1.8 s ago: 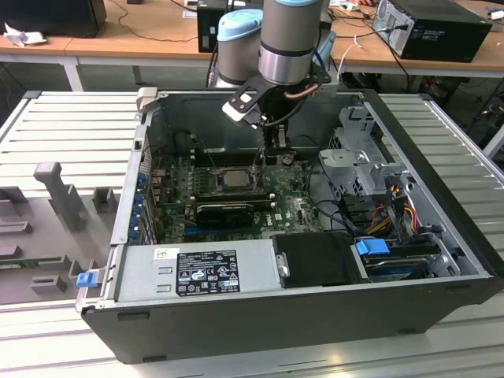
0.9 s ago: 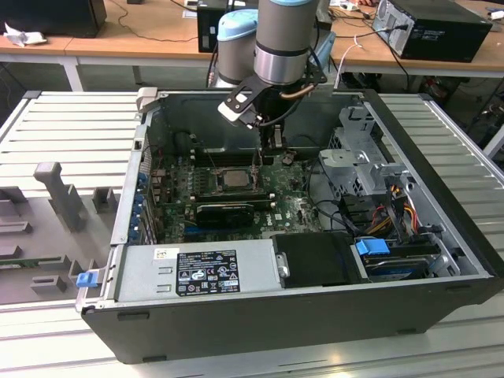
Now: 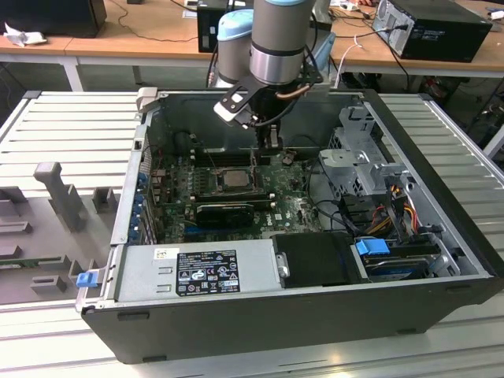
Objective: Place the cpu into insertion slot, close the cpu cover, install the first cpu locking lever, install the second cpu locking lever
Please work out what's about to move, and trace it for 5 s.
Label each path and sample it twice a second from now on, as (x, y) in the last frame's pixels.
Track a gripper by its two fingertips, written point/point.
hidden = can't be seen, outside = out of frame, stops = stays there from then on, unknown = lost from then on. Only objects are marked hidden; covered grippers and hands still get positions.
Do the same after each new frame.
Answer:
metal CPU socket cover: (253, 169) (241, 176) (238, 178) stops
gripper: (263, 165)/(263, 165) (260, 165)/(260, 165) (257, 170)/(257, 170) (243, 172)/(243, 171) (238, 172)/(238, 172) (236, 172)/(236, 172) (235, 172)/(235, 172) (235, 168)/(235, 168) (235, 164)/(235, 164) (235, 159)/(235, 159) (236, 153)/(236, 153)

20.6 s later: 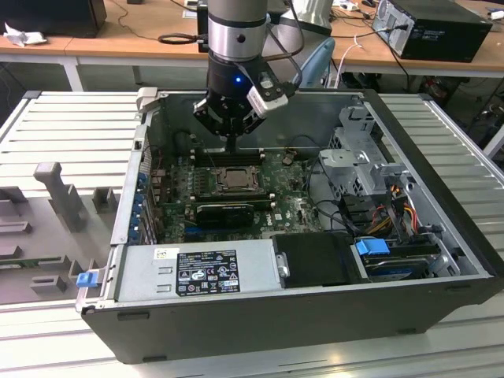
gripper: (231, 153)/(230, 153) (231, 153)/(230, 153) (227, 153)/(227, 154) (213, 155)/(213, 156) (205, 157)/(205, 158) (203, 159)/(202, 159) (200, 154)/(200, 154) (200, 153)/(199, 153) (202, 153)/(202, 153) (199, 153)/(199, 153) (196, 153)/(196, 153)

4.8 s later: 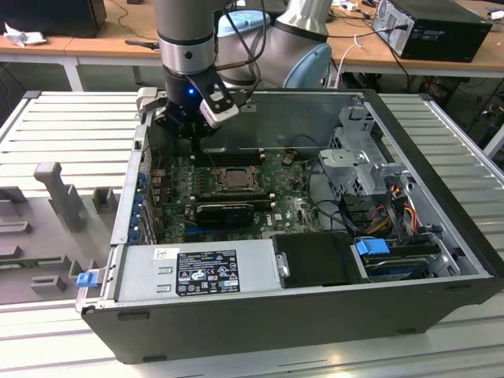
metal CPU locking lever: (209, 157) (209, 157) (210, 157) (212, 156) (216, 157) (221, 158) (226, 159) (231, 160) stops
gripper: (196, 153)/(196, 153) (196, 153)/(196, 153) (197, 152)/(196, 152) (204, 151)/(204, 151) (212, 151)/(212, 151) (217, 152)/(216, 152) (220, 152)/(220, 153) (224, 153)/(224, 153) (227, 154)/(227, 154) (230, 152)/(229, 152) (233, 155)/(233, 155)

